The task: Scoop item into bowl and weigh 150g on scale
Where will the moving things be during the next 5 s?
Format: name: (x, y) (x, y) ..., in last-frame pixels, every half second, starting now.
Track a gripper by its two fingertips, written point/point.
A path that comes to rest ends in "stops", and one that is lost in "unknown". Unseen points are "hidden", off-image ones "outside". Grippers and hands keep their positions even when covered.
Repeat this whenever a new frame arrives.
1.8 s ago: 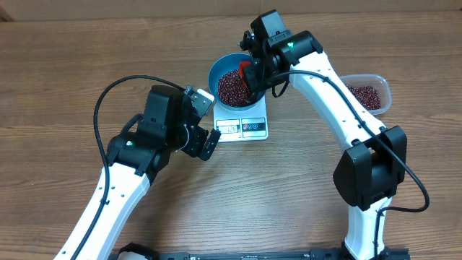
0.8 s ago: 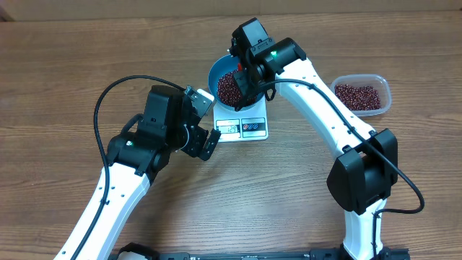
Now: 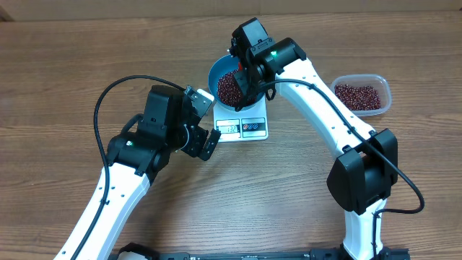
red scoop with blue handle: (246, 70) (245, 70) (244, 69) (259, 52) (298, 48) (342, 49) (370, 73) (366, 87) (362, 92) (356, 95) (355, 95)
robot's right gripper: (252, 83)/(252, 83) (254, 82)/(254, 82) (255, 78)/(255, 78) (264, 66)/(264, 66) (293, 57)/(293, 57) (349, 56)/(349, 56) (369, 85)/(369, 85) (368, 95)/(368, 95) (361, 102)/(361, 102) (350, 104)/(350, 104) (353, 106)/(353, 106)

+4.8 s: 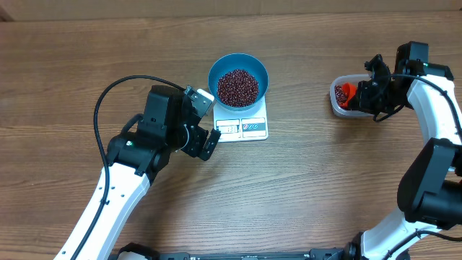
red scoop with blue handle: (354, 95) (355, 95) (356, 96) (357, 96) (358, 96) (359, 96) (356, 97) (363, 99) (378, 95) (377, 89) (348, 83)
robot's right gripper: (350, 105)/(350, 105) (361, 107)/(361, 107) (365, 106)/(365, 106) (353, 105)/(353, 105) (355, 105)/(355, 105) (360, 104)/(360, 104) (344, 108)/(344, 108) (363, 106)/(363, 106) (380, 104)/(380, 104) (377, 99)/(377, 99) (356, 97)/(356, 97)

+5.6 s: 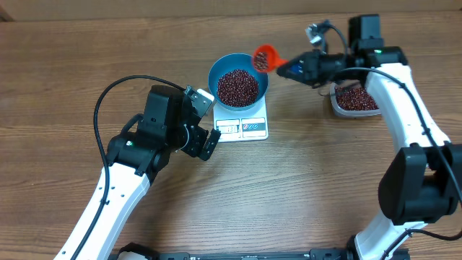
red scoop with blue handle: (274, 61) (254, 61) (253, 66) (253, 71) (249, 73) (248, 75) (245, 78) (244, 79) (247, 75) stops
robot's right gripper: (276, 70)/(276, 70) (253, 71)/(253, 71) (257, 76)/(257, 76) (254, 82)/(254, 82) (251, 85)/(251, 85) (251, 87)/(251, 87) (248, 89)/(248, 89) (248, 89)/(248, 89) (252, 86)/(252, 86) stops

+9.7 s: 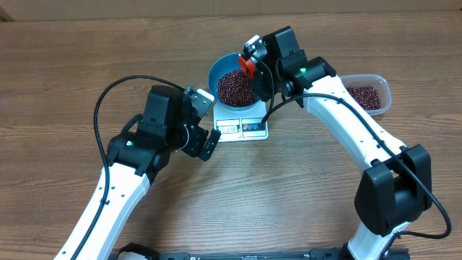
red scoop with blue handle: (250, 69) (248, 72) (248, 69) (248, 67) (248, 66) (248, 66) (248, 68) (258, 64) (270, 58) (281, 52) (351, 55)
robot's right gripper: (258, 78)/(258, 78) (254, 82)/(254, 82) (254, 80)/(254, 80) (255, 76)/(255, 76) (255, 76)/(255, 76) (256, 74)/(256, 74) (256, 78)/(256, 78) (256, 79)/(256, 79) (256, 79)/(256, 79) (274, 68)/(274, 68) (375, 59)/(375, 59)

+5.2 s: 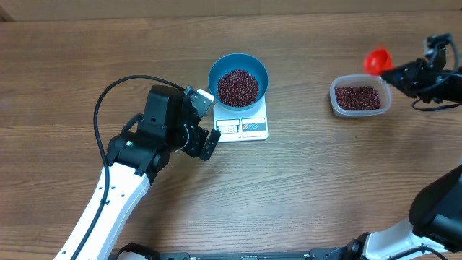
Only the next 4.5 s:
red scoop with blue handle: (383, 65) (370, 88) (371, 90) (357, 104) (353, 105) stops
robot's right gripper: (383, 77)/(383, 77) (368, 94)/(368, 94) (372, 96)/(372, 96) (352, 98)/(357, 106) (352, 94)/(370, 124) (337, 98)/(370, 112) (341, 114)/(376, 126) (340, 118)/(376, 130) (346, 112)/(383, 122) (344, 129)/(380, 133)

